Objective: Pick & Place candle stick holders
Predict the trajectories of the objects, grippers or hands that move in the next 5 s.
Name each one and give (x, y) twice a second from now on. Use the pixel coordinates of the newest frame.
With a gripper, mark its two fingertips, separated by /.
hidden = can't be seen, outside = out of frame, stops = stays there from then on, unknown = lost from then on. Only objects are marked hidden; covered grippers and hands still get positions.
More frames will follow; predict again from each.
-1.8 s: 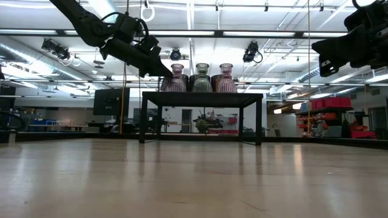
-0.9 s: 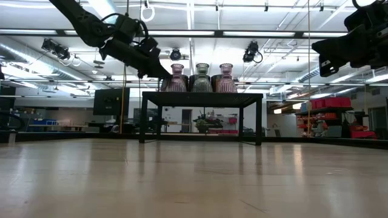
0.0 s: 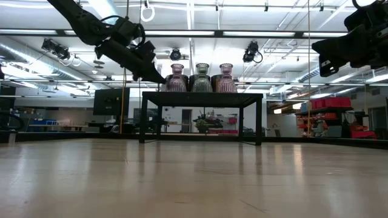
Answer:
robot's left gripper: (166, 82)/(166, 82) (157, 81)/(157, 81) (163, 79)/(163, 79) (165, 77)/(165, 77) (166, 74)/(166, 74) (165, 76)/(165, 76) (164, 83)/(164, 83) (167, 79)/(167, 79) (168, 78)/(168, 78) (164, 76)/(164, 76) (160, 62)/(160, 62)

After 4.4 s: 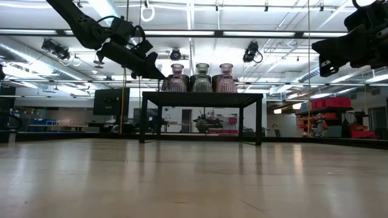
robot's left gripper: (165, 78)/(165, 78) (161, 64)/(161, 64) (161, 52)/(161, 52) (161, 59)/(161, 59) (143, 62)/(143, 62) (114, 67)/(114, 67) (103, 66)/(103, 66) (98, 63)/(98, 63) (90, 67)/(90, 67) (89, 54)/(89, 54) (92, 49)/(92, 49)

